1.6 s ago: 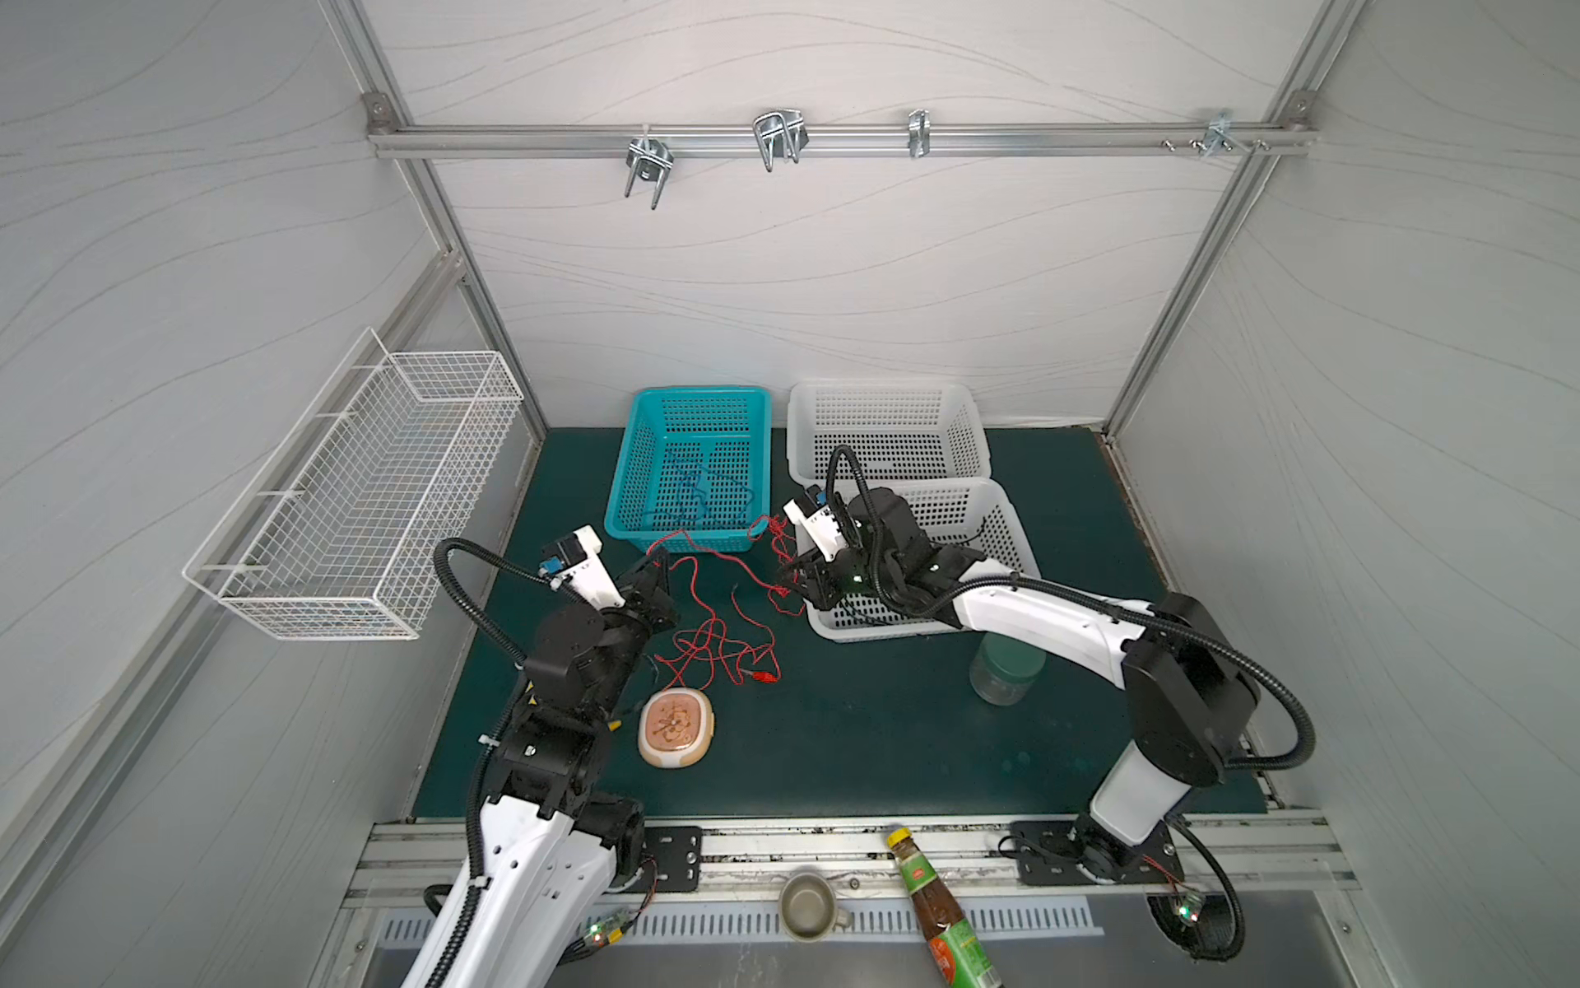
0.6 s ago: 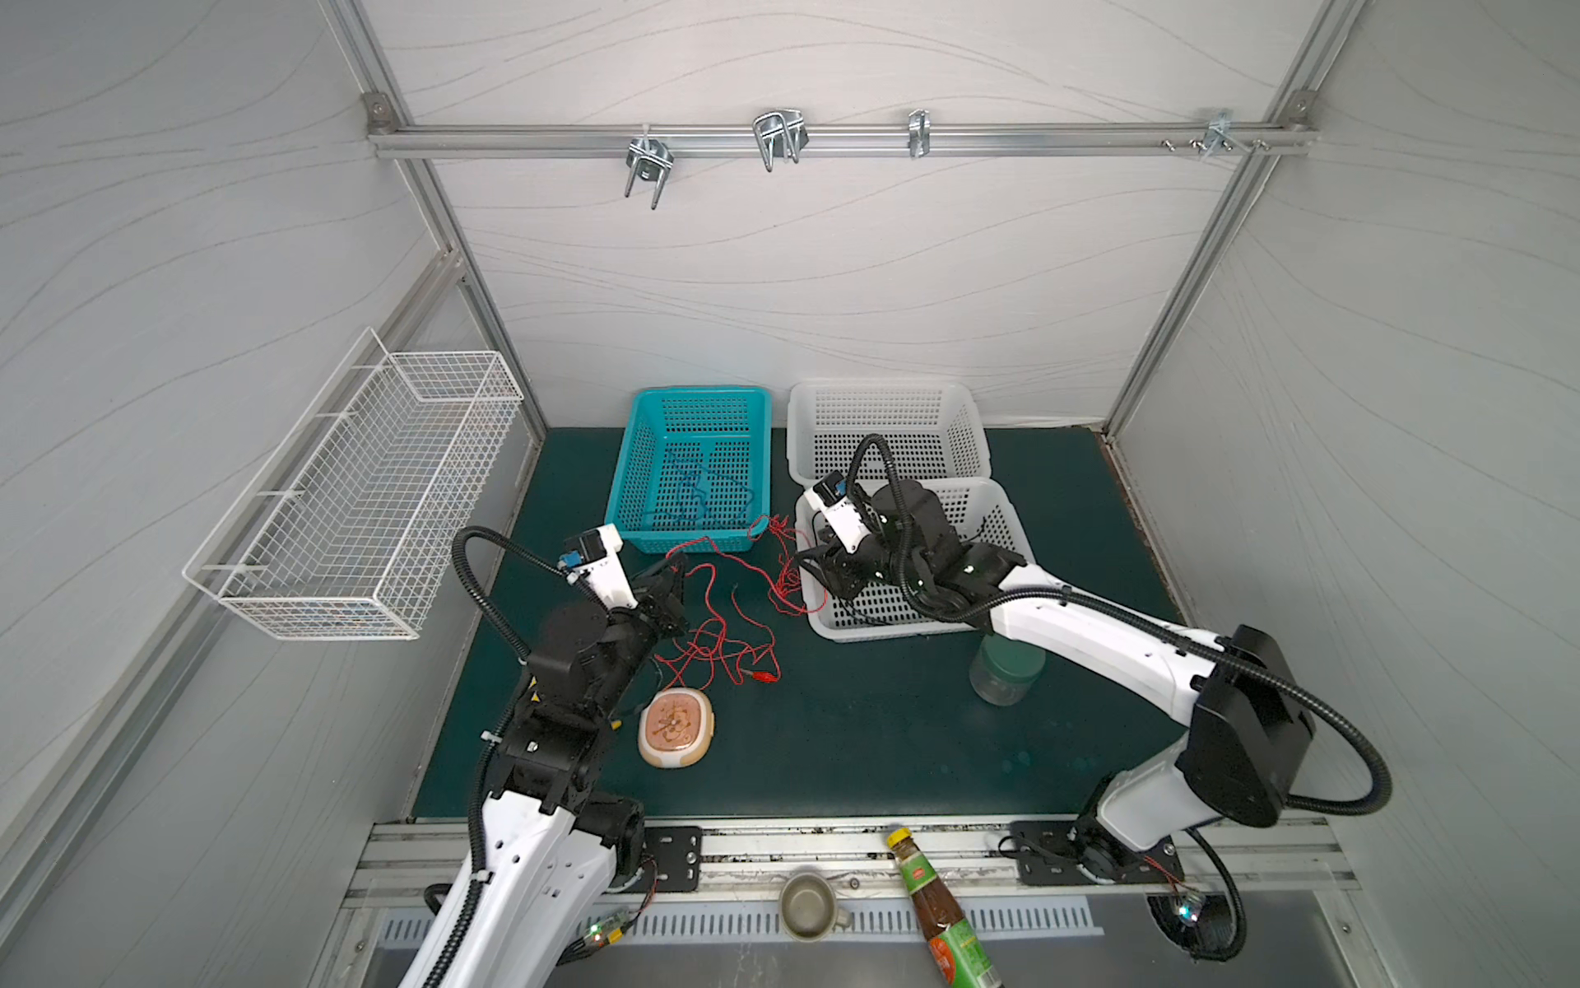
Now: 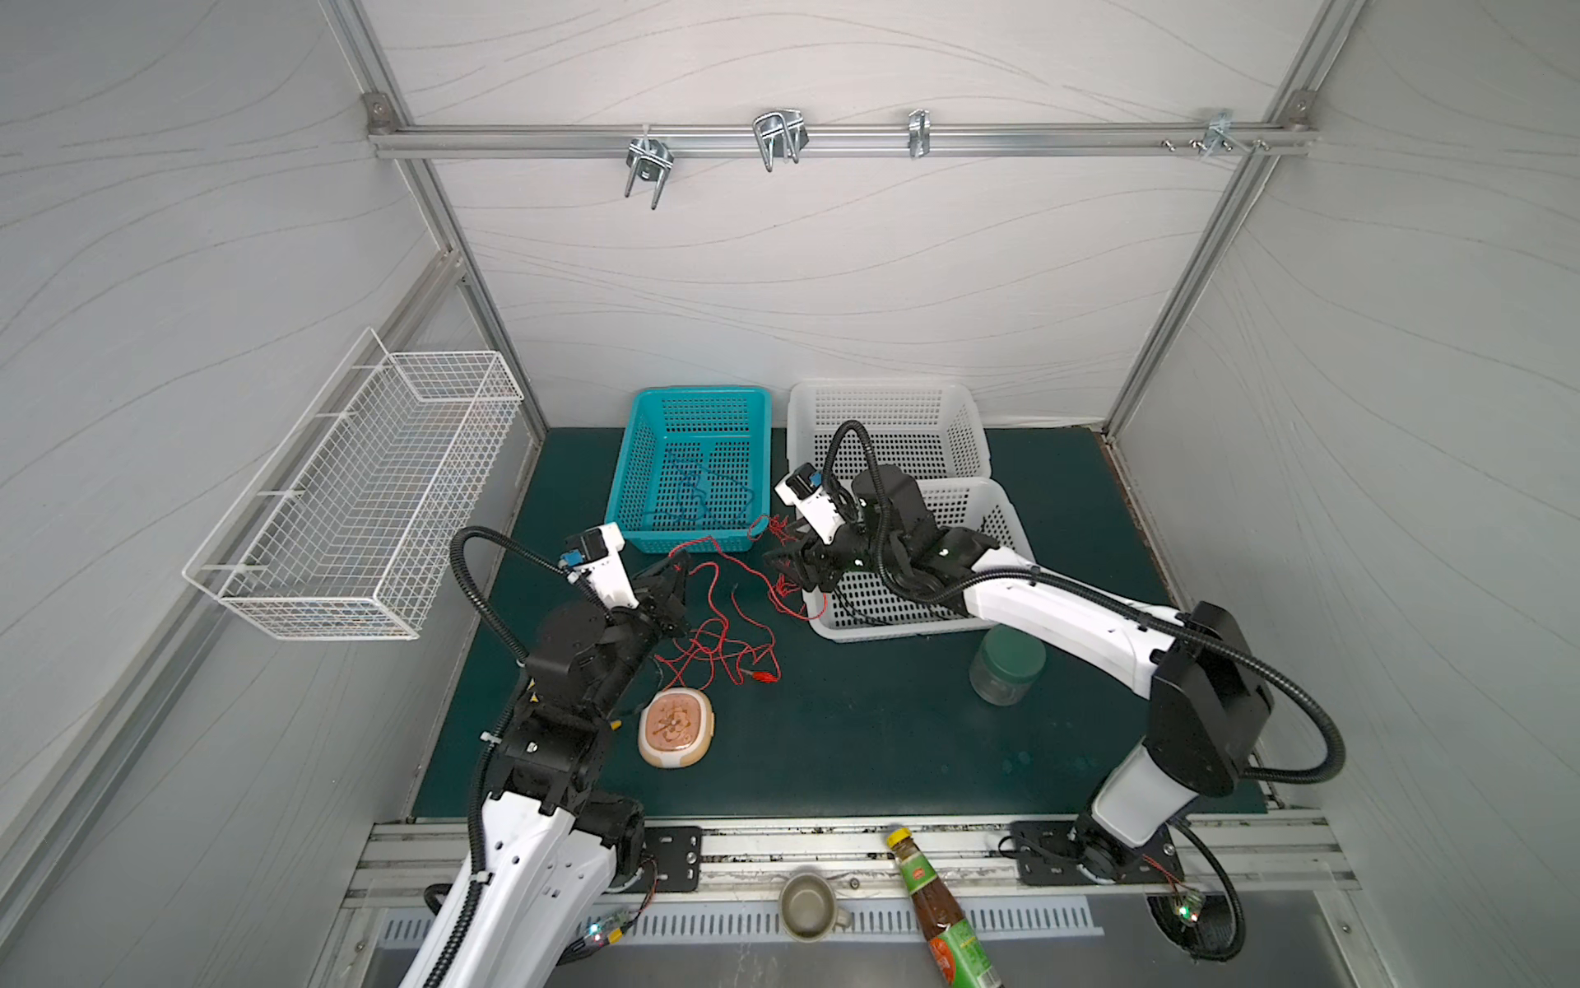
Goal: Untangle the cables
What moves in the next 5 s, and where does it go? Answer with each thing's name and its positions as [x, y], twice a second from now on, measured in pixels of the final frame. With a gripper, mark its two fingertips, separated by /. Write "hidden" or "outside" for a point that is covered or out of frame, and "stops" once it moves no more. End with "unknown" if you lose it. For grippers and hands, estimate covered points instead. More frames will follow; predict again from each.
red cable: [736, 568] [743, 562] [745, 554] [763, 515] [809, 448] [839, 432] [867, 424] [882, 436] stops
left gripper: [674, 553]/[681, 558] [680, 549]/[688, 554] [684, 546]/[692, 552] [687, 548]/[698, 566] [694, 554]/[706, 593] [700, 562]/[709, 603] [704, 569]/[712, 611] [707, 574]/[714, 616] [708, 578]/[717, 619] stops
right gripper: [768, 548]/[790, 578] [740, 539]/[756, 564] [720, 532]/[730, 548] [746, 496]/[752, 503] [807, 424]/[812, 431] [841, 409]/[846, 416] [866, 401]/[873, 413] [872, 409]/[882, 435] [868, 427]/[880, 455] [799, 494]/[816, 519] [758, 522]/[776, 549]

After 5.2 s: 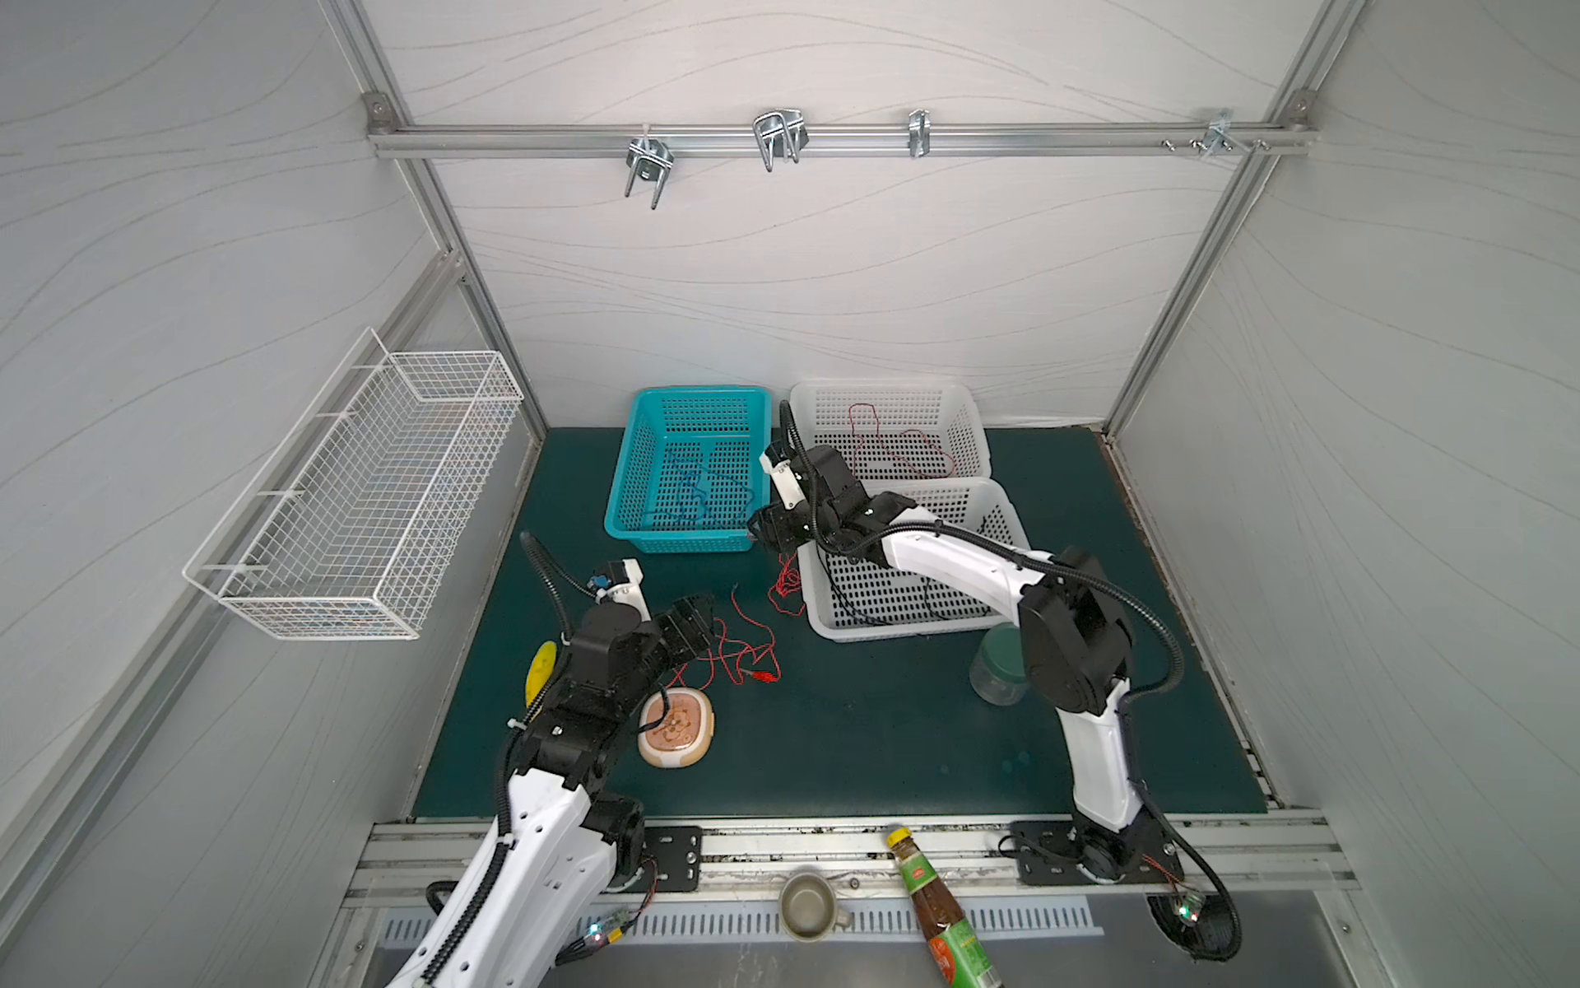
right gripper: [748, 521]/[765, 551] [743, 521]/[763, 548] [746, 524]/[770, 551] [755, 539]/[780, 563] [758, 571]/[781, 596] [758, 592]/[780, 619] [761, 602]/[778, 621] [769, 605]/[781, 617] [782, 601]/[791, 610] [794, 596]/[802, 604] [812, 555]/[819, 562]

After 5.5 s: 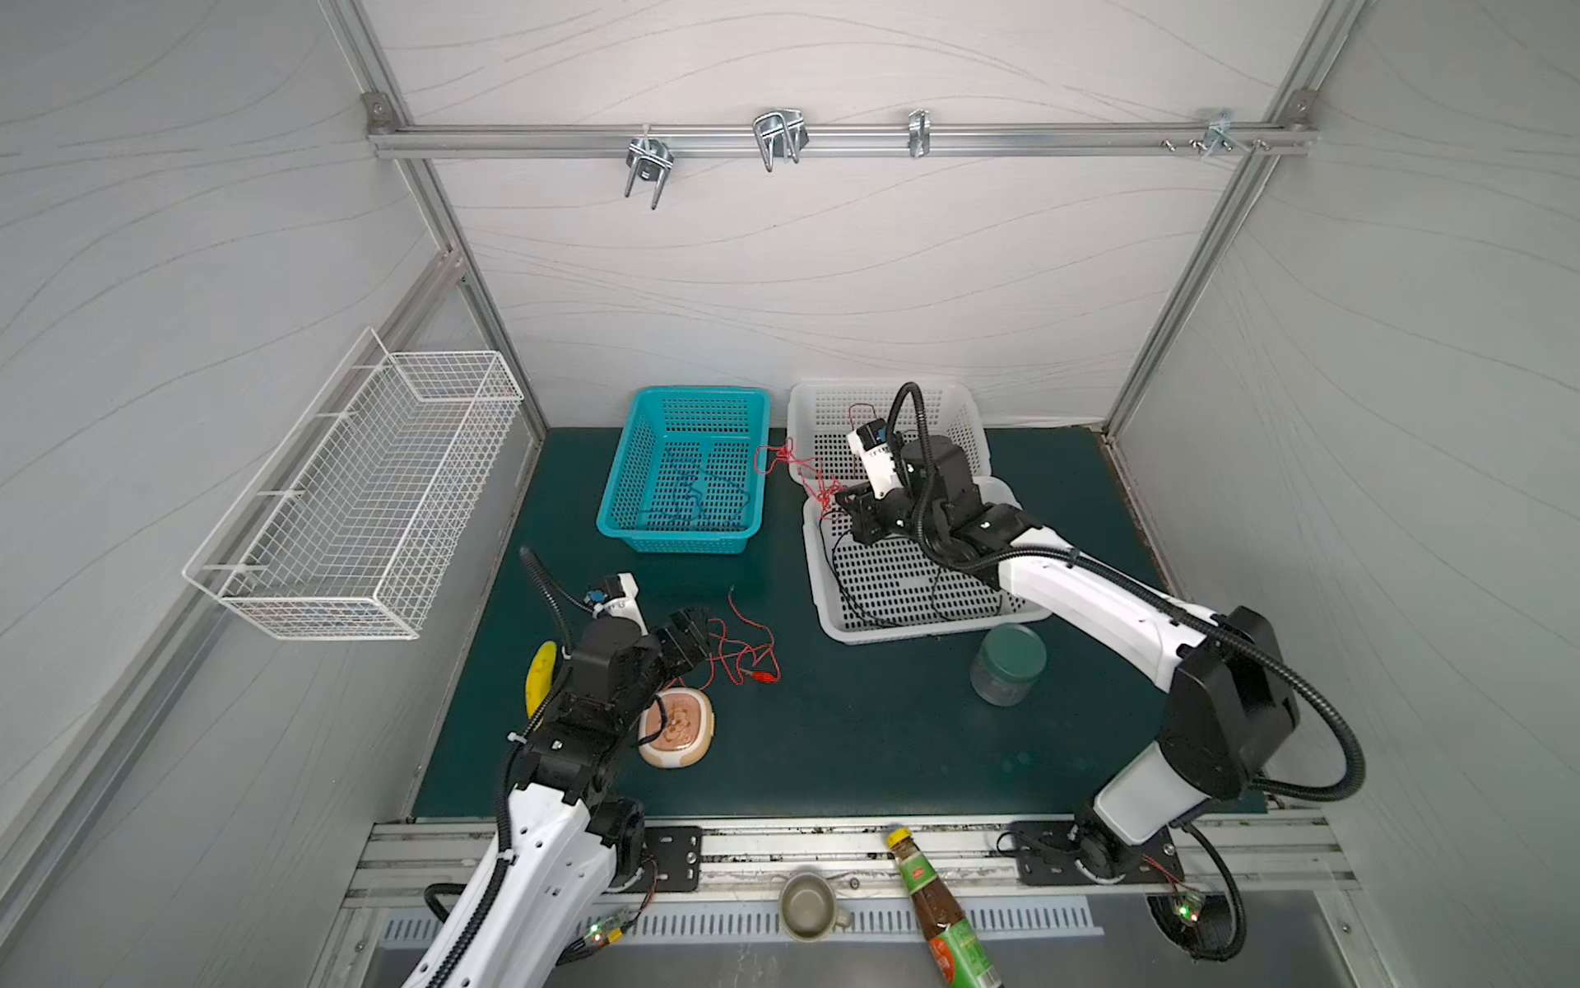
red cable: [810, 479] [857, 435] stops
red cable: [701, 650] [701, 650] [701, 650] [701, 653] [702, 657] [705, 659] [706, 659] [708, 648] [710, 629] [716, 617] [721, 611]
left gripper: [696, 605]/[714, 642] [701, 605]/[718, 642] [708, 600]/[726, 640] [726, 625]/[736, 666] [736, 643]/[741, 681] [738, 646]/[741, 676] [736, 653]/[741, 667] [728, 623]/[733, 633] [724, 593]/[729, 601] [720, 578]/[727, 585] [723, 573]/[730, 580]
right gripper: [834, 496]/[839, 504] [876, 464]/[881, 474] [876, 457]/[886, 482] [848, 466]/[863, 492] [802, 508]/[822, 535] [800, 526]/[820, 555] [800, 539]/[820, 567] [792, 551]/[814, 578] [786, 575]/[810, 598] [764, 604]/[788, 626] [747, 603]/[770, 627]

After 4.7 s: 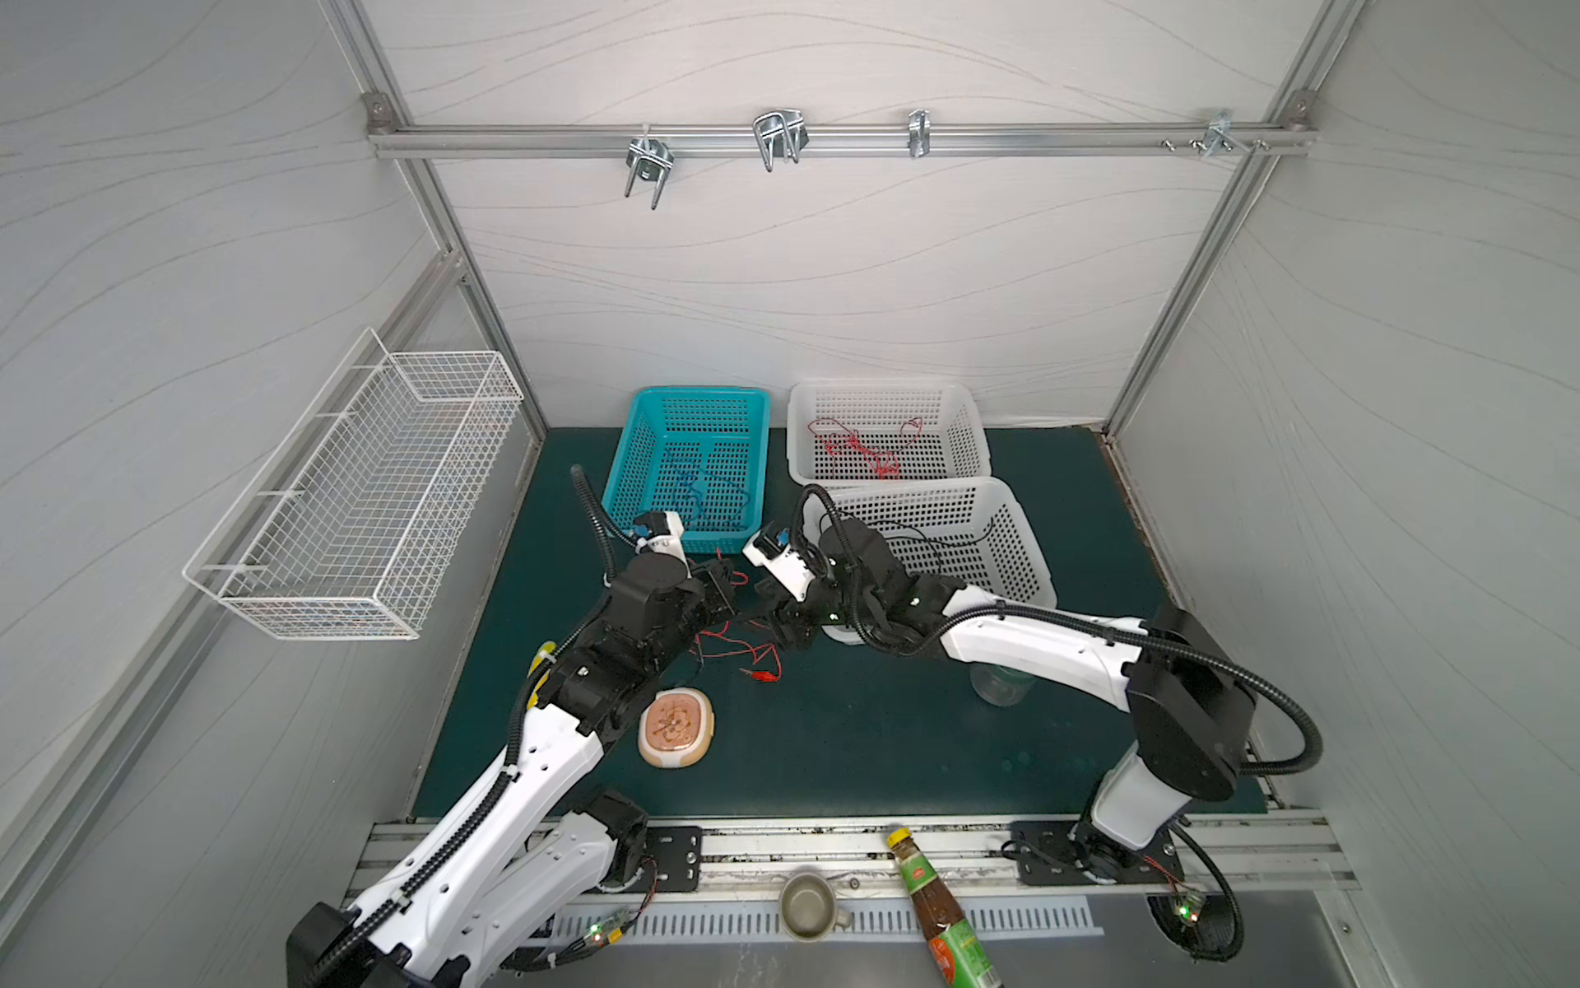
red cable: [718, 613] [723, 610] [728, 607] [739, 589] [765, 548] [818, 488] [859, 452] stops
left gripper: [718, 573]/[726, 580] [726, 573]/[733, 580] [732, 571]/[740, 584] [739, 562]/[751, 589] [740, 557]/[754, 595] [738, 571]/[749, 609] [740, 595]/[750, 633] [744, 616]/[751, 656] [747, 619]/[753, 661] [754, 630]/[756, 670] [761, 642]/[760, 680]
right gripper: [753, 615]/[778, 637] [743, 595]/[765, 620] [741, 579]/[755, 593] [767, 574]/[778, 584] [801, 550]/[808, 558] [849, 484]/[856, 492] [881, 456]/[888, 469] [866, 461]/[877, 482] [866, 466]/[881, 492] [840, 502]/[859, 531] [806, 547]/[830, 576]

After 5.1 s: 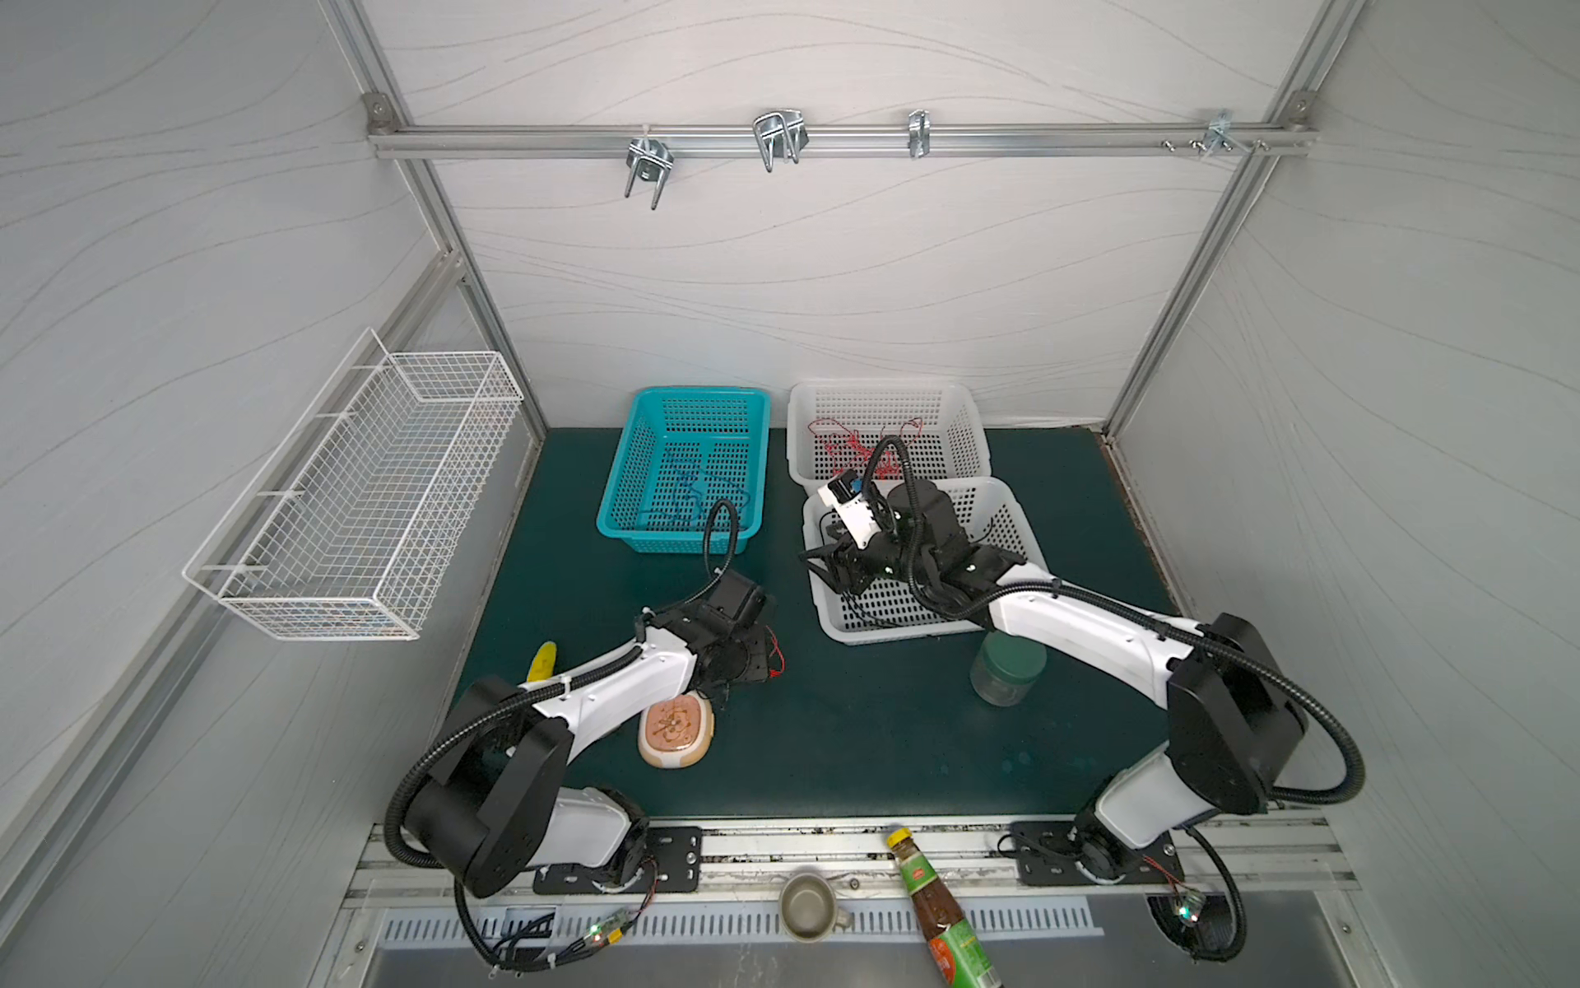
red cable: [753, 650] [758, 650] [758, 650] [758, 634] [751, 617] [751, 602] [757, 589] [763, 576] [771, 562] [793, 537] [843, 486]
left gripper: [763, 645]/[760, 682] [778, 643]/[771, 674] [780, 650]/[775, 662] [775, 632]/[774, 642] [763, 609]/[764, 619] [759, 597]/[763, 607] [766, 591]/[771, 601] [769, 586]/[775, 599] [772, 579]/[780, 605] [779, 576]/[784, 615] [776, 581]/[779, 620]
right gripper: [800, 556]/[825, 585] [807, 561]/[829, 590] [807, 561]/[829, 590] [807, 564]/[829, 594] [804, 576]/[828, 604] [789, 583]/[810, 612] [774, 584]/[792, 612] [770, 576]/[782, 594] [779, 568]/[786, 577] [794, 545]/[801, 552] [834, 486]/[841, 494]

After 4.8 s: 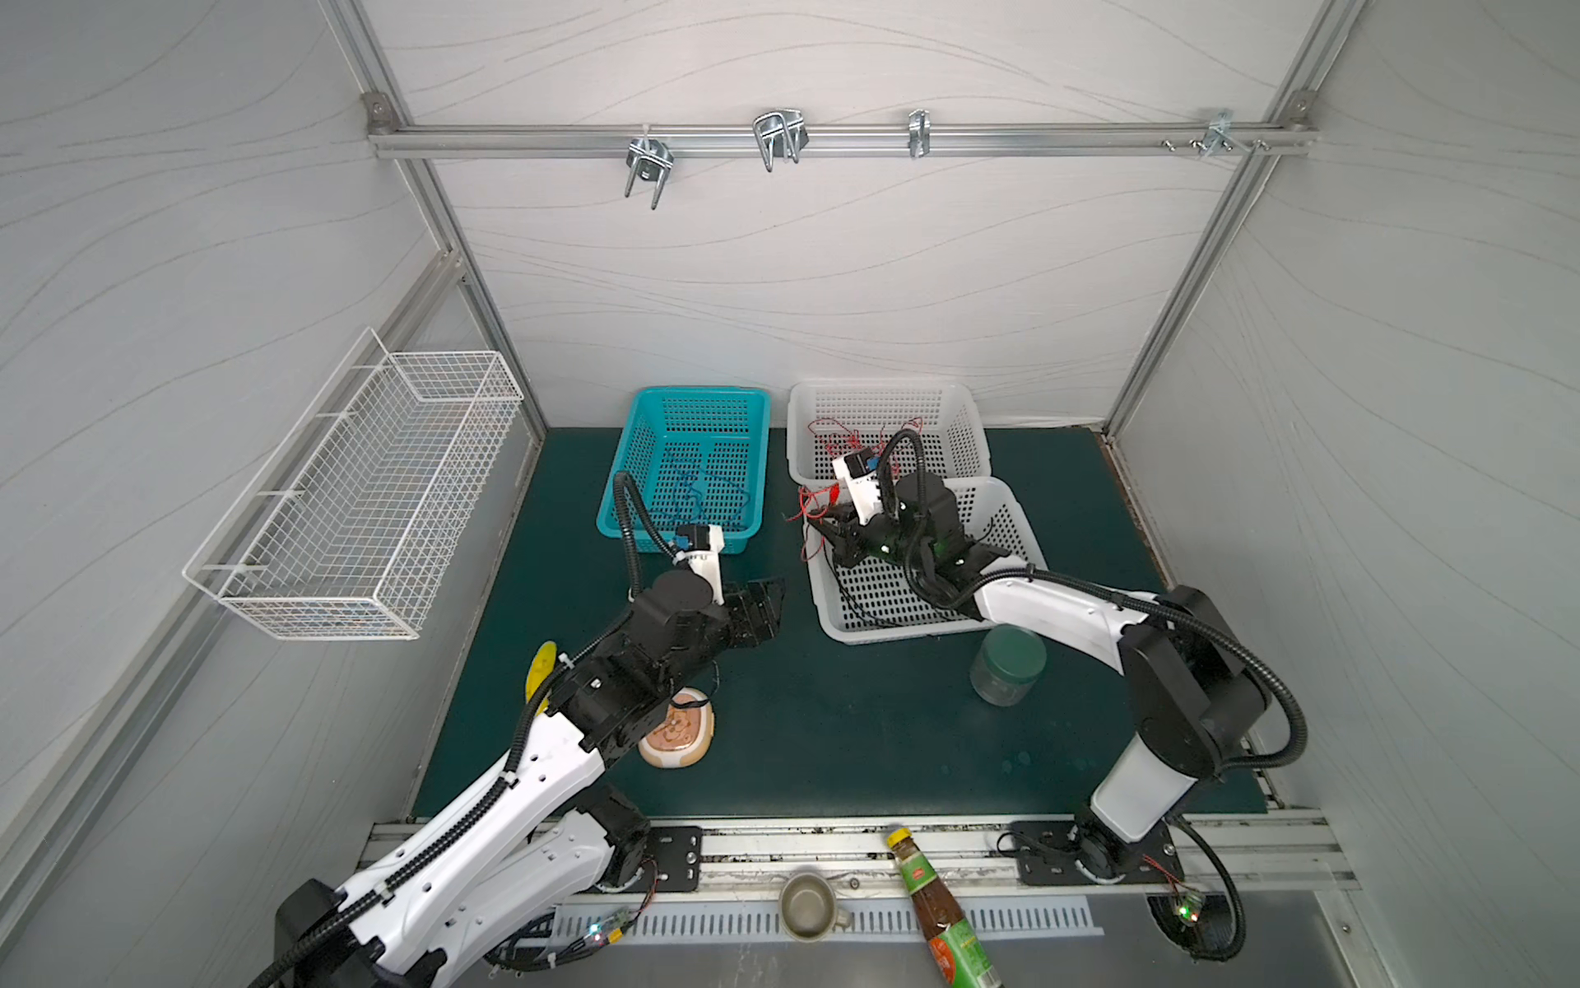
red cable: [817, 511] [881, 447] [888, 450] [872, 453] [852, 457] stops
white plastic basket: [926, 561] [926, 561] [926, 561] [928, 563] [928, 561] [928, 561] [928, 561] [884, 556] [875, 556] stops
black cable: [901, 566] [901, 566] [902, 566] [904, 568] [904, 566] [904, 566] [904, 566] [860, 561] [850, 561] stops
left gripper: [780, 578]/[783, 617] [770, 585]/[773, 625] [765, 591]/[767, 630] [760, 592]/[763, 631] [743, 590]/[750, 627] [706, 585]/[723, 615] [684, 583]/[708, 603] [665, 571]/[693, 585] [648, 569]/[678, 583] [645, 562]/[677, 572] [649, 559]/[681, 569]
right gripper: [807, 514]/[815, 521] [874, 445]/[881, 452] [897, 458]/[902, 471] [904, 452]/[912, 479] [931, 454]/[941, 489] [1039, 534]/[1049, 571] [1049, 578]/[1062, 610] [1016, 570]/[1028, 607] [1000, 569]/[1010, 603] stops

